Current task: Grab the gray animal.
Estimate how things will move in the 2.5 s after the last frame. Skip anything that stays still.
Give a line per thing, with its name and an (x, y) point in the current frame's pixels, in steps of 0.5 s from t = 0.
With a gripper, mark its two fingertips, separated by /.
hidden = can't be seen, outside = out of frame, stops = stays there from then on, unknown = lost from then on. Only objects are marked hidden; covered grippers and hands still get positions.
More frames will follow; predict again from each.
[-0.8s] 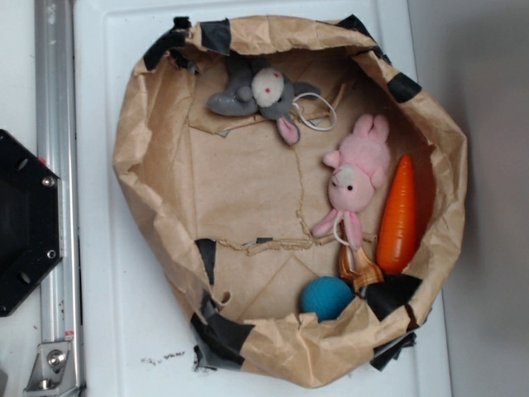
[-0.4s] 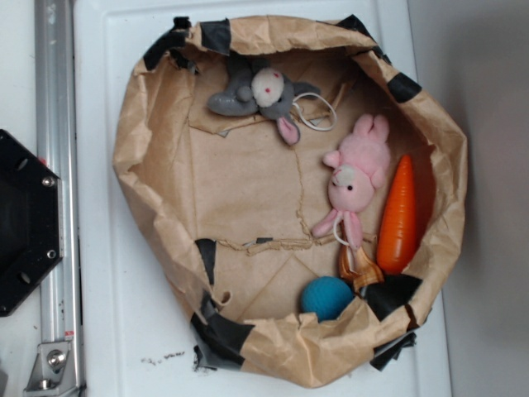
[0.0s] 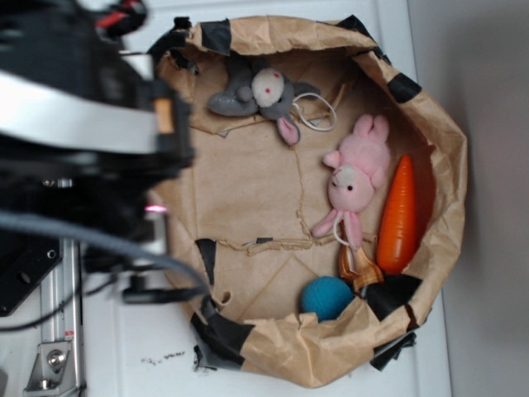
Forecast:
gray plush bunny: (260, 93) hidden hidden (269, 95) (255, 101) (269, 128)
robot's right gripper: (140, 130)/(143, 248) (278, 110)/(277, 200) (284, 86)/(270, 165) (293, 56)/(278, 123) (281, 70)/(271, 123) (299, 127)/(290, 196)

